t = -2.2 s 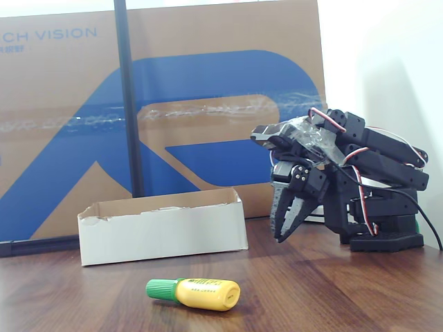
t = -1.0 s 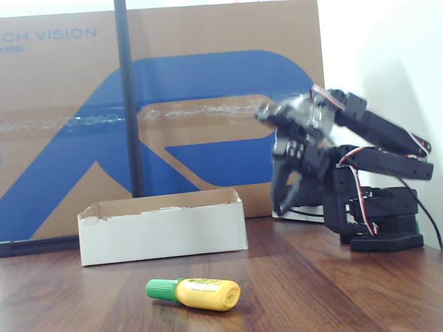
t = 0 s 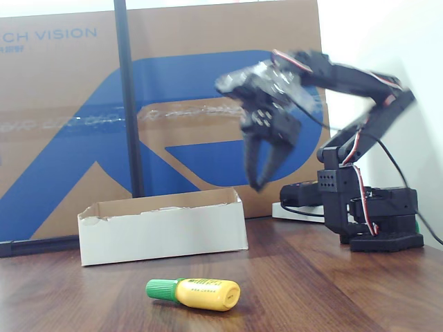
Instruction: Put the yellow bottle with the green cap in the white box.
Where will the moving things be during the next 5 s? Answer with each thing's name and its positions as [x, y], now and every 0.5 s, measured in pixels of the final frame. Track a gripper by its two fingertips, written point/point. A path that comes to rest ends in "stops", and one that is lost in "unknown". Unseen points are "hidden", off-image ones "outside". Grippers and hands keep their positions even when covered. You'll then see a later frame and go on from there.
black robot gripper: [254, 188]/[258, 192] [221, 197]/[226, 202] [218, 226]/[232, 230] [208, 252]/[231, 255] [173, 263]/[202, 266] [156, 268]/[191, 274] [139, 273]/[179, 281] [147, 279]/[186, 286] [170, 286]/[205, 289] [190, 291]/[220, 291] [191, 287]/[214, 286]

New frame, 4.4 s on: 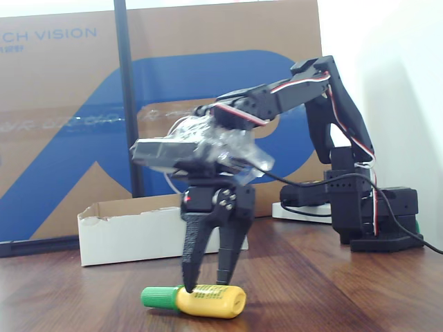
yellow bottle with green cap: [197, 301] [194, 300] [192, 300] [191, 300] [191, 300] [194, 300] [198, 300] [201, 299] [226, 299] [252, 298] [253, 297]
black robot gripper: [190, 292]/[221, 292] [191, 288]/[215, 287] [181, 281]/[203, 281] [154, 271]/[180, 273] [127, 261]/[158, 265] [141, 273]/[170, 273] [156, 285]/[182, 281] [170, 297]/[194, 289] [173, 297]/[194, 291] [176, 297]/[195, 293] [185, 273]/[207, 272]

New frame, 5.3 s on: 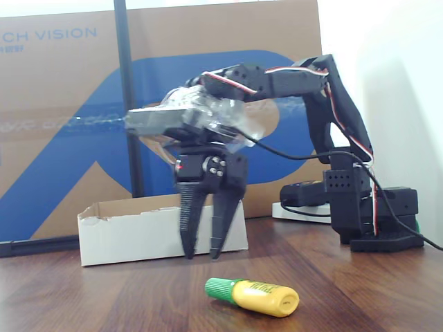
yellow bottle with green cap: [254, 296] [254, 297] [253, 297] [254, 297] [261, 297] [268, 297] [269, 299] stops
black robot gripper: [190, 259]/[215, 259] [196, 262]/[221, 263] [203, 266]/[228, 267] [210, 270]/[234, 271] [221, 278]/[240, 278] [232, 286]/[246, 284] [245, 281]/[257, 280] [261, 268]/[273, 267] [261, 270]/[269, 269] [260, 272]/[264, 270] [276, 278]/[279, 276]

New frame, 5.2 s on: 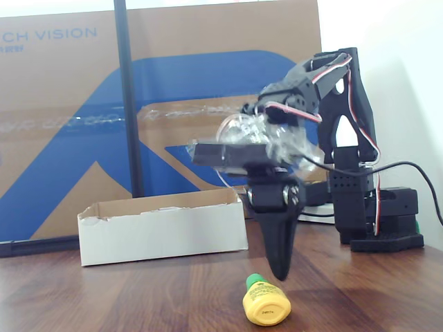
black robot gripper: [282, 281]/[284, 278] [279, 280]/[282, 277] [276, 279]/[279, 277] [274, 278]/[277, 276] [272, 279]/[275, 277] [271, 281]/[274, 278] [268, 279]/[271, 277] [258, 270]/[262, 269] [252, 274]/[255, 273] [245, 277]/[248, 277] [250, 279]/[253, 278]

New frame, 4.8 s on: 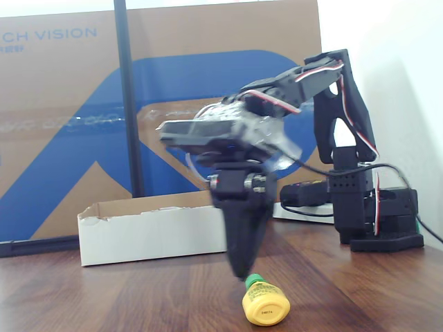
yellow bottle with green cap: [266, 300] [271, 300] [277, 300] [276, 300] [274, 300] [272, 300] [273, 300] [273, 300] [271, 300] [268, 300] [265, 301]
black robot gripper: [241, 279]/[244, 279] [264, 279]/[267, 277] [287, 279]/[290, 276] [289, 280]/[292, 277] [287, 282]/[289, 278] [283, 282]/[285, 278] [274, 275]/[276, 272] [265, 269]/[268, 266] [262, 269]/[265, 266] [262, 271]/[265, 268] [261, 272]/[265, 270]

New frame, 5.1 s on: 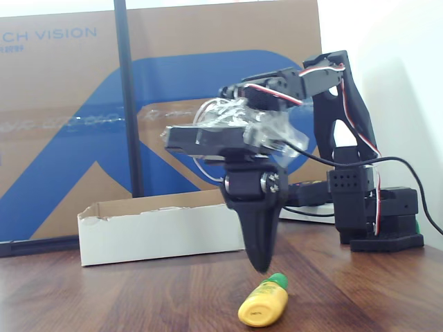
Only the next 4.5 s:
yellow bottle with green cap: [264, 301] [268, 300] [275, 300] [288, 301] [291, 303] stops
black robot gripper: [261, 273]/[264, 270] [268, 278]/[271, 276] [281, 284]/[284, 280] [302, 289]/[304, 285] [303, 289]/[307, 283] [295, 286]/[302, 279] [270, 276]/[282, 275] [252, 270]/[267, 273] [263, 280]/[278, 281] [274, 289]/[288, 289]

